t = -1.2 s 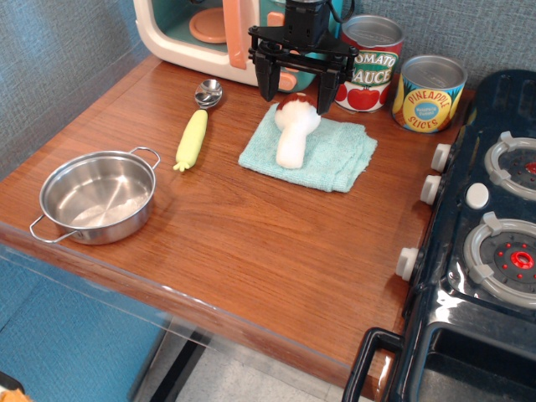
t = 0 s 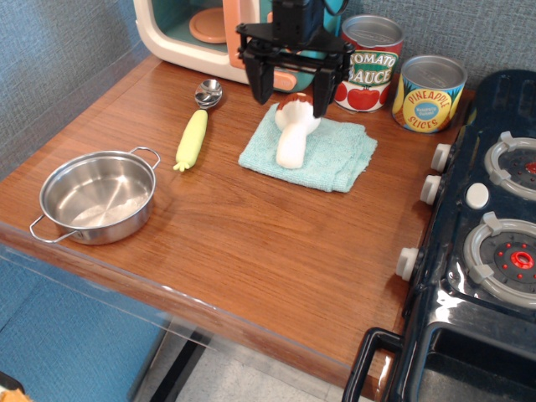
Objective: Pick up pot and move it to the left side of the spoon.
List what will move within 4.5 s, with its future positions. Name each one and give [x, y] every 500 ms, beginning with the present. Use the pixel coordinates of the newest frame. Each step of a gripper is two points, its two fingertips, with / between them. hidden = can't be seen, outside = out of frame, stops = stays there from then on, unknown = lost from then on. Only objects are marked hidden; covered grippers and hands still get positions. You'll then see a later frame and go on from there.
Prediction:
silver metal pot: [98, 197] [98, 197] [98, 197] [98, 194] [102, 174] [110, 141] [118, 112] [110, 108] [105, 110] [110, 111]
black robot gripper: [261, 103]/[319, 117] [174, 161]/[227, 188] [121, 202]/[169, 230] [130, 211]/[156, 226] [136, 198]/[149, 207] [146, 153]/[159, 161] [152, 122]/[165, 129] [146, 119]/[158, 125] [137, 118]/[158, 123] [134, 108]/[173, 114]

